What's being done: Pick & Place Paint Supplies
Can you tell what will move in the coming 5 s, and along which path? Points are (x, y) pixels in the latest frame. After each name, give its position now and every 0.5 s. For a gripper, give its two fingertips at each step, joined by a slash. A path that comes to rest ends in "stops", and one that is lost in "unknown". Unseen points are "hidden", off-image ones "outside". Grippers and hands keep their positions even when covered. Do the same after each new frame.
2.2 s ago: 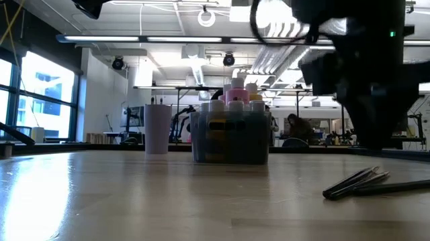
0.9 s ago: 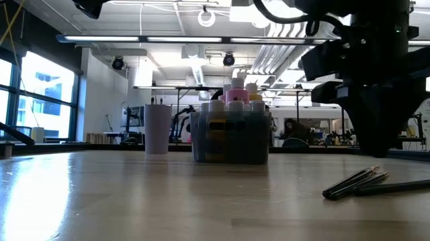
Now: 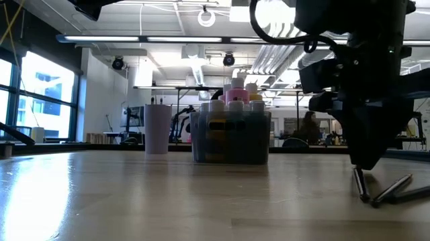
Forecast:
black paintbrush with orange bristles: (361, 183) (355, 183) (354, 184) (335, 180) (317, 176) (298, 139) (278, 53) (238, 8) hidden hidden hidden
slim black paintbrush: (392, 189) (394, 190) (380, 189) stops
robot's left gripper: outside outside outside outside outside outside outside (142, 13)/outside (131, 9)/outside outside outside
robot's right gripper: (363, 168)/(357, 167) (361, 153)/(354, 152) (357, 156)/(338, 152) (368, 177)/(349, 172) (364, 175)/(363, 175) (357, 143)/(356, 143) (331, 80)/(331, 80) (278, 37)/(278, 37) outside outside outside

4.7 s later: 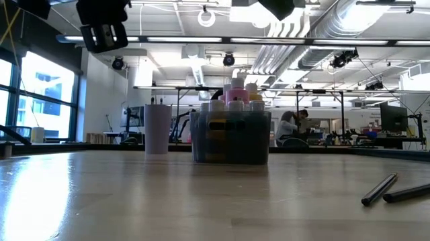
robot's left gripper: outside outside outside outside outside (183, 11)/(182, 10) outside outside stops
robot's right gripper: outside (218, 1)/(218, 1) outside outside outside outside outside outside outside outside outside

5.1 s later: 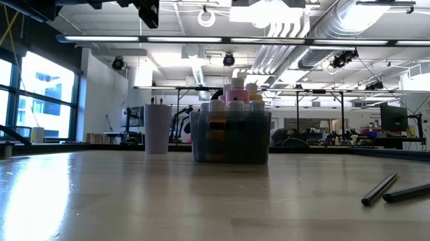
black paintbrush with orange bristles: hidden (178, 0) (189, 0) (189, 0) (191, 0) (190, 0) (180, 1) (146, 6) (142, 29) (151, 61) (159, 90)
robot's left gripper: outside outside outside outside outside outside outside outside (153, 4)/(153, 3) (159, 42)/(159, 42) (169, 67)/(170, 67)

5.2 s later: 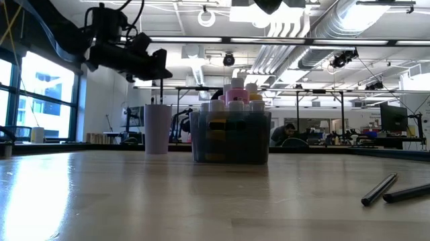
black paintbrush with orange bristles: (161, 100) (159, 123) stops
slim black paintbrush: (380, 189) (380, 189) (380, 189) (380, 189) (370, 184) (357, 178) (344, 172) (339, 163) (327, 157) (313, 155) (307, 154)
thick black paintbrush: (423, 191) (423, 191) (423, 191) (423, 191) (416, 188) (406, 185) (397, 182) (399, 165) (403, 186) stops
robot's left gripper: (171, 75)/(172, 74) (169, 80)/(172, 79) (175, 46)/(177, 41) (168, 4)/outside (170, 9)/(166, 0) (170, 9)/(166, 1) (170, 9)/(166, 1) (170, 9)/(166, 0) (170, 11)/(166, 2) stops

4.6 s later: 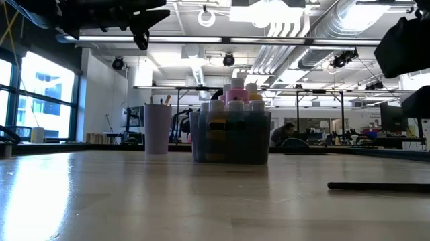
thick black paintbrush: (405, 187) (404, 187) (403, 187) (392, 172) (366, 136) (341, 100) (291, 51) (231, 35) (191, 0) (152, 17) (151, 14)
robot's left gripper: (170, 12)/(166, 2) (170, 15)/(166, 6) (170, 15)/(166, 6) (170, 15)/(166, 6) (170, 15)/(166, 6) (170, 16)/(166, 6) (166, 28)/(163, 18) (154, 17)/(150, 3) outside outside (132, 28)/(132, 7)
robot's right gripper: outside outside outside outside outside outside (344, 66)/(344, 66) (274, 51)/(274, 51) outside (199, 18)/(199, 18) (194, 18)/(194, 18)

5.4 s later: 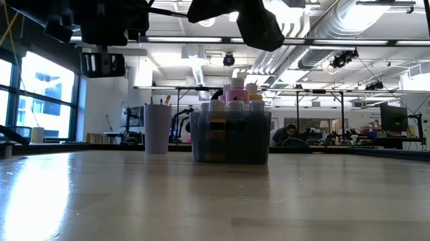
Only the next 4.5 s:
robot's left gripper: (133, 13)/outside (120, 5)/outside outside (112, 5)/(112, 3) (125, 9)/(125, 8) (141, 11)/(140, 9) outside outside outside outside
robot's right gripper: (194, 19)/(194, 19) (194, 22)/(194, 21) (194, 20)/(194, 20) (191, 21)/(191, 20) (209, 10)/outside outside outside outside (198, 5)/(197, 11) outside

